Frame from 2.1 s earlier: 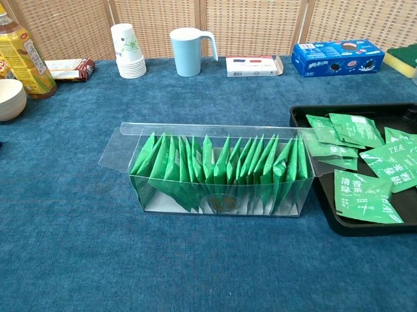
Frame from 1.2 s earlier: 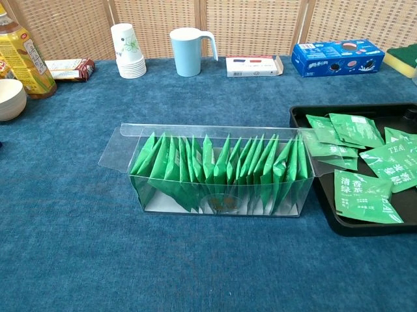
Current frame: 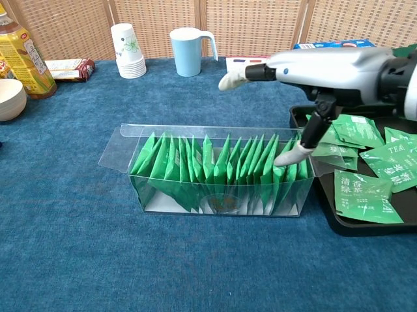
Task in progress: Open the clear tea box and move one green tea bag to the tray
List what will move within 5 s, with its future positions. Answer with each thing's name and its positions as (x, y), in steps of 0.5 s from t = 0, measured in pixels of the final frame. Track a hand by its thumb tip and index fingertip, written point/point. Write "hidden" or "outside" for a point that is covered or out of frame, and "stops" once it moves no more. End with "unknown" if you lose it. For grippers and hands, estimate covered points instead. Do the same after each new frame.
clear plastic tea box with hinged lid: (221, 168) (221, 166) (221, 151) (220, 143) (220, 142) (221, 143) (221, 148) stops
five-fingered robot hand: (276, 162)/(221, 87) (253, 147)/(205, 82) (252, 101)/(222, 71) (255, 79)/(241, 78) (254, 76)/(249, 83) (255, 78)/(241, 70) (258, 97)/(228, 60) (255, 123)/(219, 84) (255, 149)/(215, 119) (250, 164)/(210, 140) (248, 164)/(212, 144)

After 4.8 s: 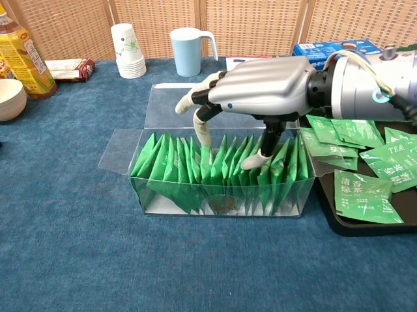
green tea bag: (237, 172) (243, 172) (237, 172) (237, 172) (232, 172) (229, 170) (230, 170) (226, 172) (223, 172) (220, 166) (219, 153)
green tea bag: (256, 172) (259, 172) (254, 170) (254, 170) (249, 171) (245, 170) (246, 170) (241, 172) (238, 172) (235, 170) (237, 160)
five-fingered robot hand: (242, 166)/(207, 146) (253, 160)/(218, 142) (263, 159)/(213, 136) (261, 162)/(208, 138) (253, 169)/(208, 157) (248, 168)/(204, 156) (248, 170)/(211, 157) (243, 173)/(207, 160) (239, 176)/(205, 162) (226, 166)/(210, 156) (230, 149)/(220, 138)

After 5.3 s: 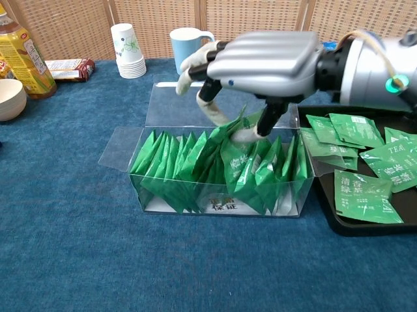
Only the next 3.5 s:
green tea bag: (219, 144) (247, 92) (290, 47) (352, 35) (380, 86) (372, 135) stops
green tea bag: (238, 153) (252, 109) (293, 62) (356, 49) (395, 109) (401, 176) (403, 179) (403, 179)
five-fingered robot hand: (233, 138)/(227, 126) (265, 89)/(258, 74) (314, 45)/(304, 26) (380, 32)/(372, 12) (416, 53)/(402, 20) (416, 55)/(388, 5) outside outside

